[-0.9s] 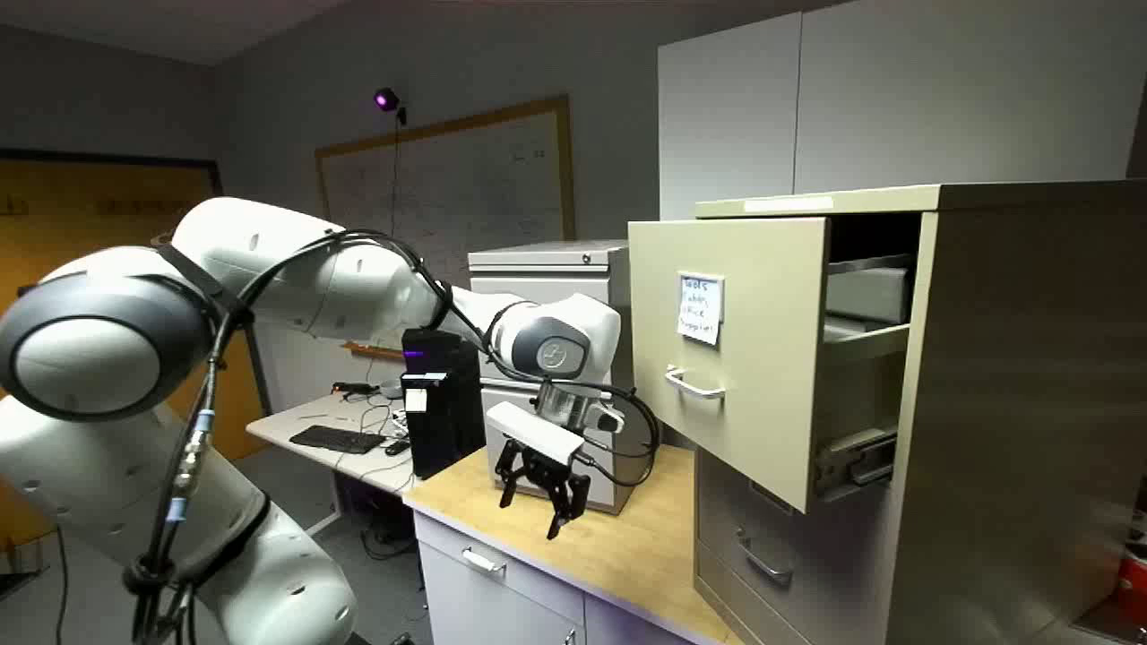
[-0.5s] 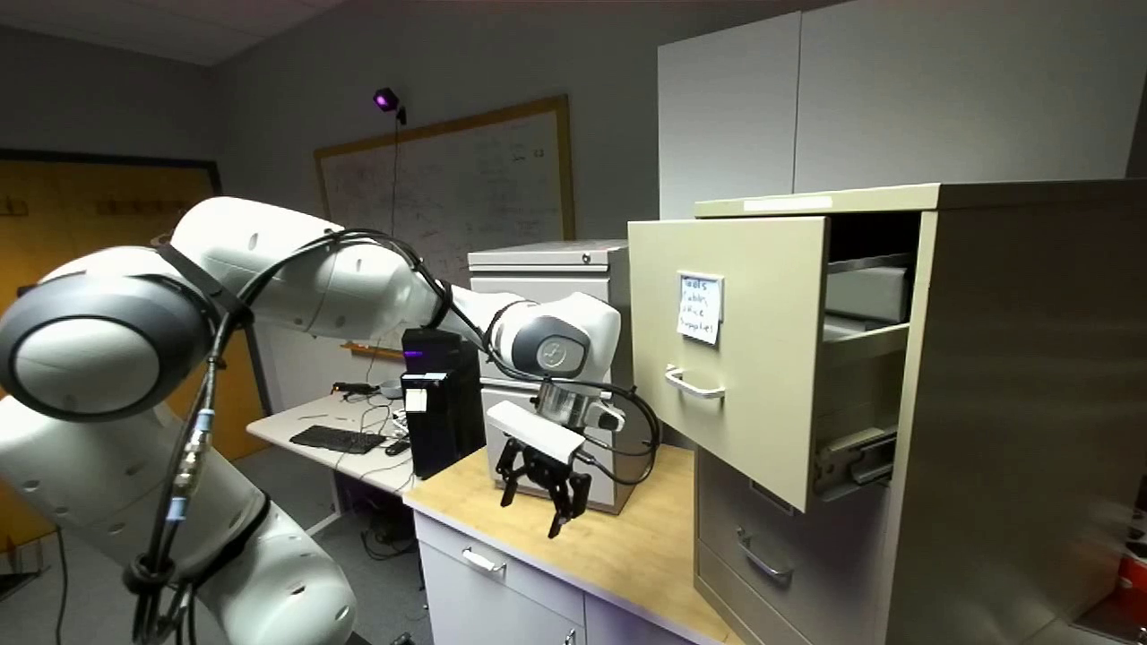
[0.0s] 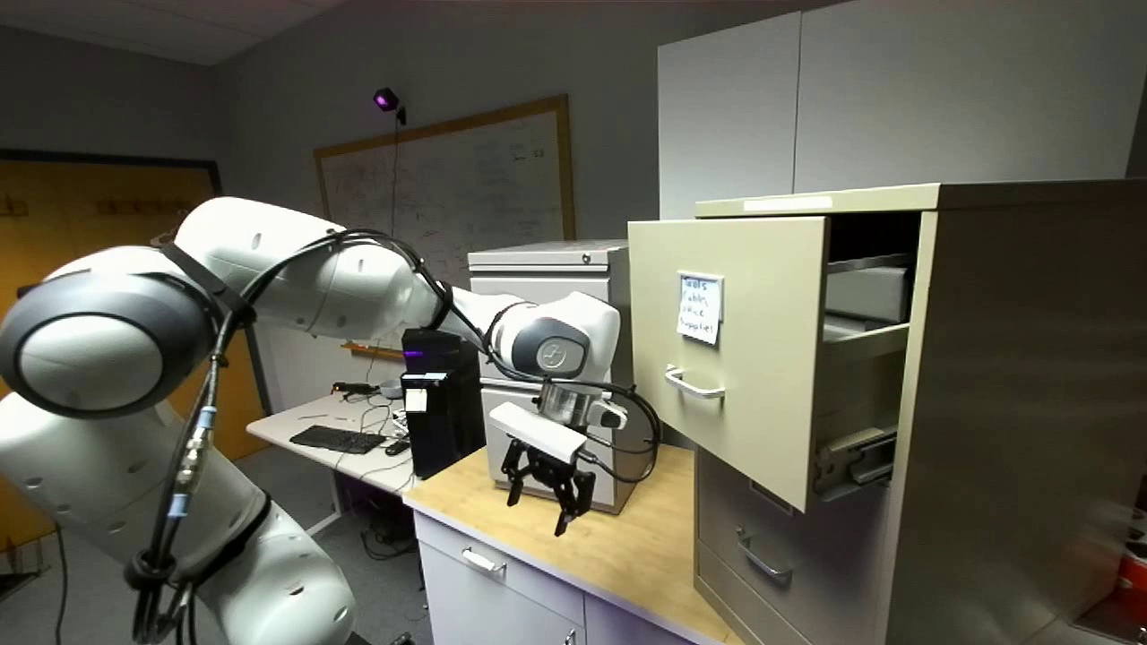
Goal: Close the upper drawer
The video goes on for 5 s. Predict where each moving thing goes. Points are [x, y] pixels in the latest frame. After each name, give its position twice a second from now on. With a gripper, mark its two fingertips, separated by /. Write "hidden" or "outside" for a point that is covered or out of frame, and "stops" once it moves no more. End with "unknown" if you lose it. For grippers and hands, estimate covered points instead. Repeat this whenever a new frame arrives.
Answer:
beige file drawer with paper label: [767, 355] [767, 355] [767, 355] [767, 355] [767, 355] [767, 355] [773, 352] [785, 348] [797, 343] [804, 339] [808, 337]
gripper: [557, 536]/[512, 508] [585, 503]/[556, 489] [602, 440]/[598, 439] [603, 402]/[603, 402] [621, 352]/[621, 352] [638, 332]/[638, 332] [652, 334]/[651, 334] [673, 330]/[672, 330] [697, 327]/[697, 327] [708, 326]/[708, 326] [713, 335]/[712, 334]

